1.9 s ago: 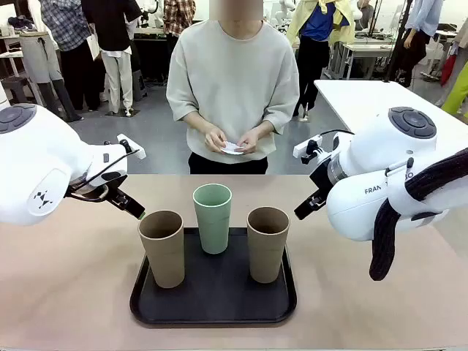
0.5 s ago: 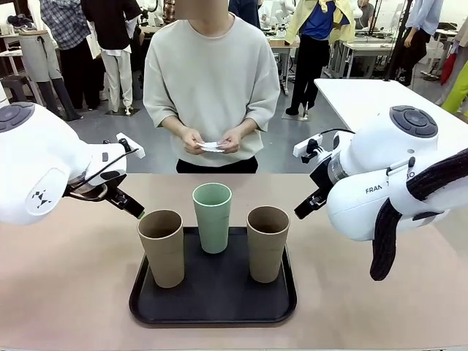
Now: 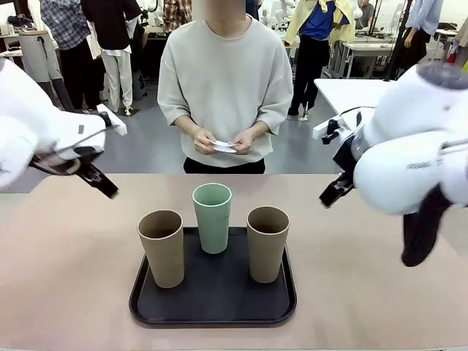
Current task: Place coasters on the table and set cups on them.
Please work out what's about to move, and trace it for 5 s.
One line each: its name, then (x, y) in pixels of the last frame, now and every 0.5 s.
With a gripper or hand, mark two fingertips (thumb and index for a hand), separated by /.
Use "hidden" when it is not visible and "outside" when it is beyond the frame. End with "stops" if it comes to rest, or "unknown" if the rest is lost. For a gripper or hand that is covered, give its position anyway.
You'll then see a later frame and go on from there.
white paper coaster: (222, 146) (221, 148) (220, 149) (218, 150) (217, 151) (215, 152) (212, 154) (122, 181) (78, 206) stops
white paper coaster: (224, 148) (223, 150) (222, 151) (220, 151) (219, 152) (218, 152) (216, 153) (222, 152) (229, 151) (222, 150) (210, 155)
white paper coaster: (224, 148) (223, 151) (222, 151) (220, 152) (219, 153) (218, 153) (216, 154) (222, 153) (229, 151) (222, 151) (210, 156)
hand on the left: (215, 141)/(213, 146) (212, 146)/(212, 150) (211, 146)/(211, 151) (210, 147)/(210, 151) (208, 148)/(209, 152) (207, 150)/(208, 154) (205, 151)/(207, 156) (119, 175)/(107, 175) (77, 205)/(65, 196) (113, 181)/(105, 177) (204, 154)/(200, 161)
hand on the right: (232, 143)/(231, 148) (230, 145)/(227, 150) (228, 146)/(226, 151) (227, 147)/(225, 152) (225, 148)/(224, 153) (224, 150)/(223, 154) (223, 151)/(221, 155) (230, 150)/(227, 154) (238, 148)/(234, 152) (229, 148)/(227, 152) (214, 153)/(215, 159)
robot's left gripper: (114, 196)/(90, 176) (67, 209)/(45, 184) (82, 197)/(62, 184) (36, 158)/(36, 178) outside (8, 157)/(11, 187) (22, 163)/(24, 191) (20, 162)/(21, 191) (19, 162)/(21, 191) (19, 162)/(21, 191) (22, 168)/(24, 189)
robot's right gripper: (350, 185)/(324, 203) (408, 199)/(378, 223) (401, 201)/(372, 212) (434, 223)/(427, 199) outside outside outside stops

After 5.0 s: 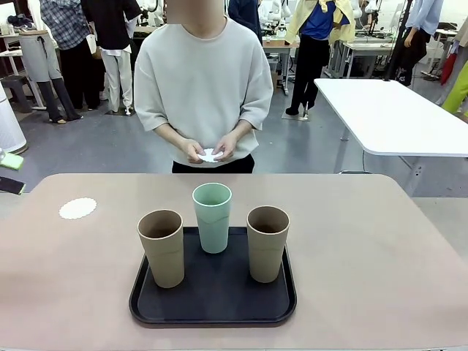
white paper coaster: (210, 155) (208, 155) (215, 153) (222, 153) (224, 152) stops
white paper coaster: (210, 156) (208, 155) (215, 154) (222, 154) (224, 153) stops
hand on the left: (204, 154)/(200, 161) (203, 154)/(200, 160) (209, 152)/(206, 158) (216, 153)/(211, 158) (217, 152)/(213, 157) (217, 150)/(214, 156) (212, 149)/(215, 155) stops
hand on the right: (214, 153)/(215, 159) (212, 153)/(214, 161) (219, 153)/(221, 160) (226, 153)/(228, 161) (229, 154)/(231, 160) (229, 153)/(232, 158) (230, 151)/(232, 156) (230, 150)/(231, 156) (229, 151)/(231, 157) stops
robot's left gripper: (22, 168)/(24, 189) (28, 201)/(35, 181) (30, 195)/(38, 170) (40, 220)/(62, 191) (57, 227)/(86, 202) (66, 222)/(92, 198) (72, 221)/(97, 195) (84, 255)/(107, 224) (109, 244)/(125, 216) (122, 255)/(139, 227) (135, 253)/(151, 226)

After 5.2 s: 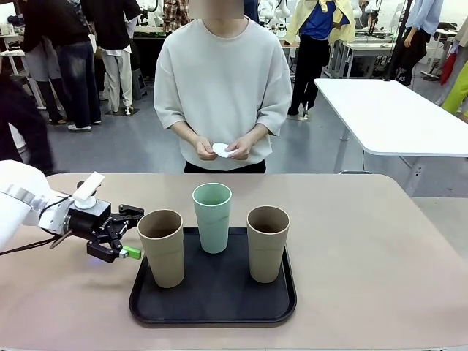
brown cup: (163, 248) (164, 248) (166, 249) (167, 250) (168, 252) (163, 246) (148, 231) (124, 193) (116, 180) (90, 162) (52, 134)
robot's left gripper: (140, 255)/(157, 228) (147, 260)/(164, 233) (153, 268)/(170, 241) (158, 278)/(177, 250) (170, 280)/(182, 262) (166, 282)/(183, 258) (153, 272)/(173, 248) (118, 218)/(139, 195) (118, 220)/(139, 197) (90, 193)/(113, 171) (51, 155)/(66, 139)

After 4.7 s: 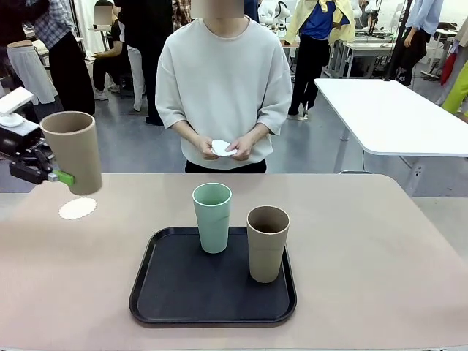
brown cup: (74, 151) (38, 122) (30, 117) (31, 119) (41, 134) (52, 154) (60, 172) (66, 177) (67, 180) stops
robot's left gripper: (73, 180)/(94, 161) (40, 143)/(53, 129) (35, 141)/(47, 127) (35, 142)/(48, 128) (52, 153)/(63, 141) (55, 174)/(67, 162) (63, 193)/(75, 180) (69, 195)/(80, 183) (70, 199)/(81, 186) (67, 202)/(80, 187) (64, 205)/(78, 190)

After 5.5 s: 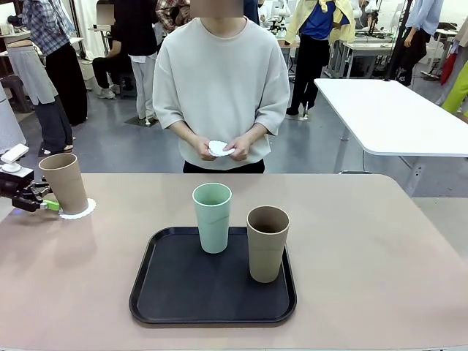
robot's left gripper: (60, 207)/(75, 192) (39, 209)/(58, 193) (8, 186)/(31, 164) (4, 187)/(30, 159) (17, 186)/(41, 155) (15, 191)/(39, 160) (15, 189)/(39, 159) (7, 182)/(30, 151) (7, 182)/(30, 151) (4, 180)/(24, 149) (14, 183)/(28, 155)

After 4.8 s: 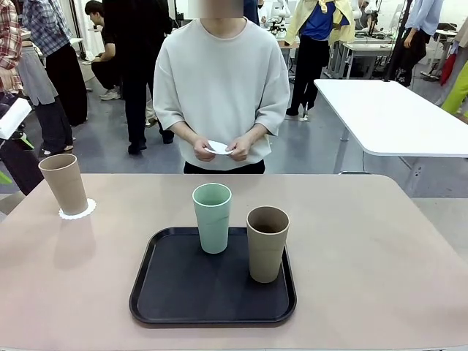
white paper coaster: (219, 148) (219, 148) (219, 149) (220, 149) (220, 150) (221, 150) (223, 149) (247, 157) (339, 193) (355, 205) (355, 205)
hand on the right: (227, 150)/(230, 154) (228, 150)/(231, 154) (229, 150)/(231, 154) (229, 150)/(232, 154) (229, 150)/(232, 154) (230, 150)/(233, 154) (232, 150)/(234, 154) (258, 155)/(260, 157) (340, 188)/(350, 184) (311, 180)/(314, 180) (235, 143)/(229, 155)
robot's left gripper: (8, 181)/(29, 151) (19, 194)/(19, 177) (23, 198)/(18, 186) outside outside outside outside stops

